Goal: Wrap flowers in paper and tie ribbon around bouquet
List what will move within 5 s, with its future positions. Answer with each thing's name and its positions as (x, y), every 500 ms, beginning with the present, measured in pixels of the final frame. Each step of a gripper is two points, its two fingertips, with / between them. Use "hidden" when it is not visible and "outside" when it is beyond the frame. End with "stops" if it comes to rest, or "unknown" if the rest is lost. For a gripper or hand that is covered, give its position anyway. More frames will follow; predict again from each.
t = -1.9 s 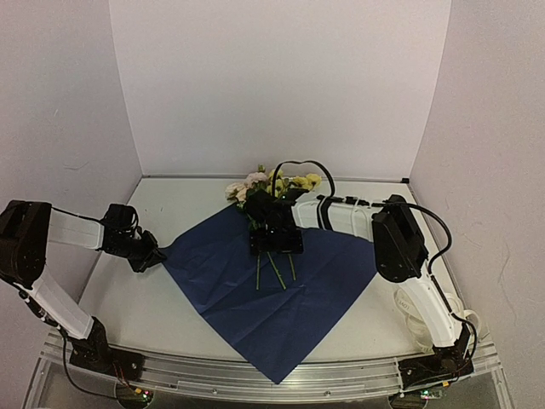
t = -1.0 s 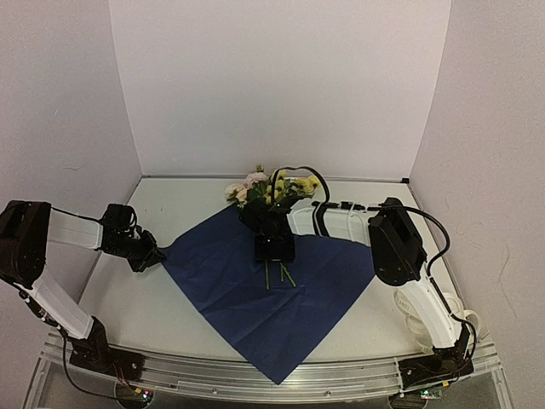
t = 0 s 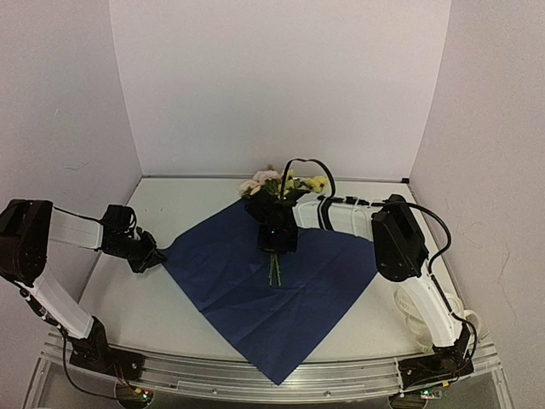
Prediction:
bunch of pink and yellow flowers: (281, 204) (292, 206) stops
left gripper: (167, 259)/(167, 256) (167, 260)/(167, 257) (168, 260)/(168, 258) (168, 262)/(168, 259) (169, 262)/(169, 260) (161, 263)/(172, 250) (161, 277)/(179, 257) (168, 286)/(185, 264) (173, 285)/(189, 266) (192, 268)/(208, 258) (222, 299)/(228, 284)
right gripper: (269, 252)/(283, 252) (271, 253)/(282, 253) (273, 256)/(283, 256) (269, 256)/(298, 255) (286, 257)/(324, 256) (305, 297)/(343, 292) (313, 326)/(347, 328) (310, 325)/(331, 339) (305, 325)/(320, 343) (306, 330)/(309, 333) (303, 322)/(306, 325)

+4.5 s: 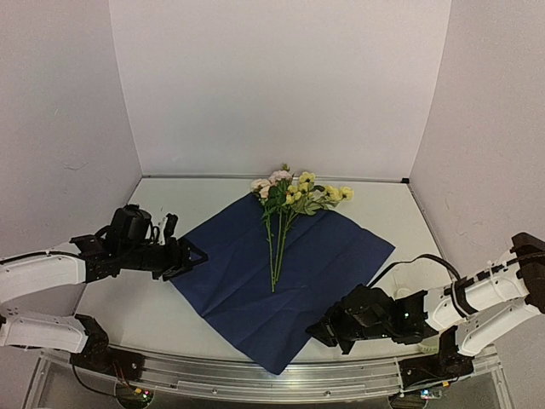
blue wrapping paper: (272, 276) (271, 273) (270, 269) (269, 266) (270, 263) (271, 260) stops
left gripper: (192, 268)/(208, 258) (222, 299)/(228, 284) (251, 329)/(249, 310) (271, 333)/(265, 315) (279, 306)/(276, 295) (286, 280)/(287, 277) (285, 280)/(286, 276) (281, 291)/(282, 288) (280, 295)/(281, 292) (283, 291)/(284, 288) (284, 289)/(284, 286)
right gripper: (306, 330)/(309, 333) (303, 322)/(306, 325) (300, 314)/(303, 318) (304, 299)/(308, 309) (314, 276)/(321, 301) (323, 254)/(333, 291) (311, 249)/(326, 273) (286, 281)/(294, 289) (283, 286)/(287, 291) stops

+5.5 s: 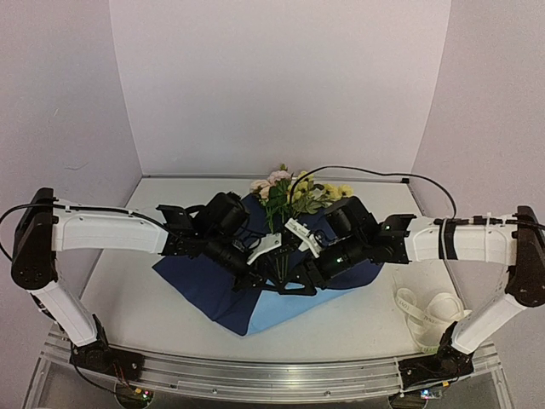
blue wrapping paper: (268, 259) (268, 259) (269, 260) (271, 258) (272, 253) (272, 251) stops
left gripper: (280, 291)/(280, 287) (284, 288)/(284, 285) (269, 281)/(264, 267) (250, 268)/(250, 265) (229, 278)/(230, 274) (215, 254)/(216, 251) (216, 215)/(217, 211) (253, 243)/(254, 239) (268, 248)/(269, 245) (272, 253)/(273, 250) (272, 259)/(273, 256)
right gripper: (281, 282)/(279, 293) (285, 285)/(285, 290) (291, 285)/(293, 289) (293, 266)/(295, 270) (292, 252)/(295, 255) (292, 233)/(294, 237) (290, 218)/(293, 222) (284, 219)/(286, 223) (283, 221)/(285, 225) (283, 222)/(290, 224) (282, 223)/(298, 222)

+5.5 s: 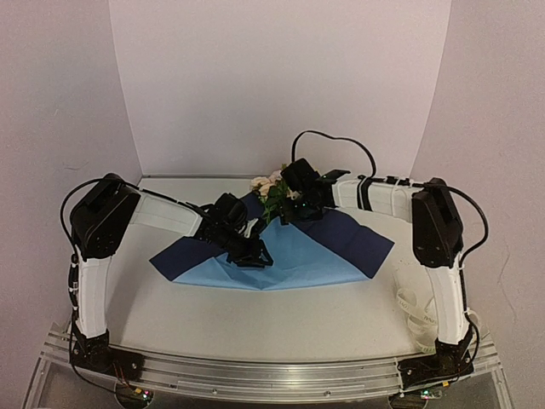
left gripper: (272, 265)/(272, 262) (272, 265)/(272, 262) (273, 264)/(274, 261) (288, 272)/(289, 268) (301, 279)/(303, 275) (303, 278)/(305, 274) (300, 277)/(302, 274) (293, 278)/(295, 275) (287, 280)/(289, 276) (274, 288)/(276, 285) (252, 291)/(254, 287)
right gripper: (282, 223)/(305, 220) (299, 240)/(325, 244) (313, 267)/(334, 274) (317, 264)/(339, 275) (321, 261)/(343, 274) (310, 263)/(329, 275) (311, 278)/(323, 288) (321, 278)/(331, 288) (330, 278)/(340, 289) (337, 275)/(345, 287) (346, 277)/(354, 289)

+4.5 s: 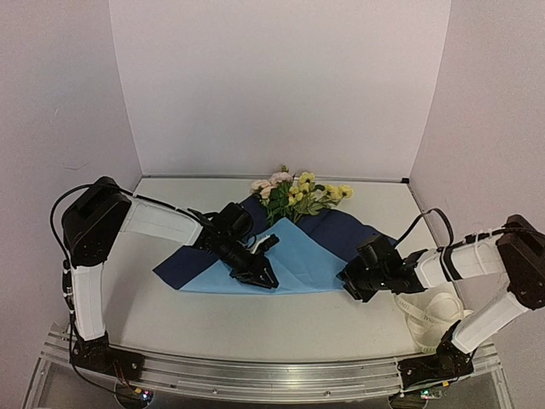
left gripper: (275, 288)/(278, 285) (253, 291)/(256, 287) (231, 293)/(234, 289) (225, 279)/(228, 276) (253, 254)/(256, 250) (287, 261)/(290, 258) (291, 264)/(294, 260) (293, 266)/(295, 263) (294, 268)/(297, 265) (297, 267)/(299, 263) (303, 270)/(306, 267)
right gripper: (336, 275)/(345, 287) (345, 277)/(353, 289) (353, 278)/(360, 291) (357, 279)/(364, 292) (358, 277)/(367, 290) (359, 272)/(366, 283) (362, 272)/(367, 281) stops

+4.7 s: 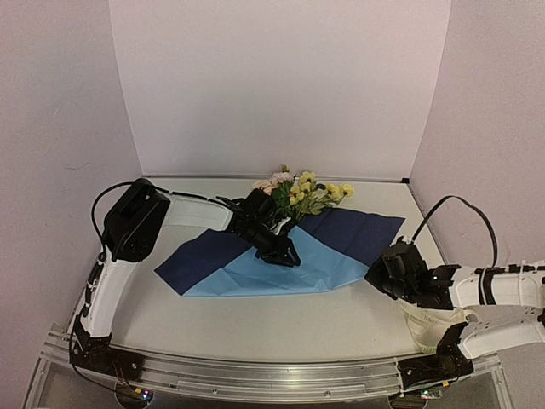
blue wrapping paper: (276, 250) (276, 250) (276, 250) (270, 248) (261, 248) (260, 248) (259, 248) (255, 248) stops
left gripper: (298, 266)/(301, 262) (308, 274)/(311, 270) (318, 281)/(321, 278) (320, 284)/(323, 280) (314, 273)/(316, 270) (293, 268)/(296, 265) (271, 281)/(273, 277) (271, 282)/(273, 278) (263, 270)/(268, 265) (249, 247)/(258, 241) (247, 234)/(256, 226)
right gripper: (364, 276)/(367, 279) (364, 275)/(366, 277) (363, 273)/(365, 276) (357, 263)/(358, 268) (346, 254)/(346, 262) (340, 252)/(341, 260) (332, 249)/(332, 256) (305, 254)/(305, 260) (290, 258)/(292, 264) (281, 264)/(283, 269) (276, 267)/(278, 271)

